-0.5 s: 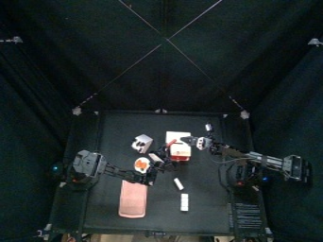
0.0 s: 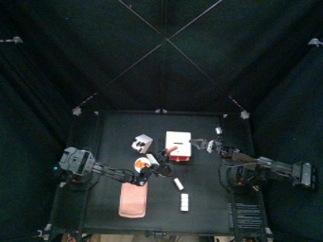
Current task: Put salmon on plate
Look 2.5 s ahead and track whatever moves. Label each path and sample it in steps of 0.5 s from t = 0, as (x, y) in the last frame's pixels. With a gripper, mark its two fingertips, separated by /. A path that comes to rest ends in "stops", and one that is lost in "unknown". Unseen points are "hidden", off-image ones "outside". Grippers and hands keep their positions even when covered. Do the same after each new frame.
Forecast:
red knife: (169, 152) (155, 168) (142, 184) (134, 192) stops
robot's left gripper: (167, 150)/(171, 157) (159, 168)/(160, 176) (141, 186)/(139, 194) (133, 191)/(130, 200) (133, 190)/(130, 198) (135, 187)/(132, 198)

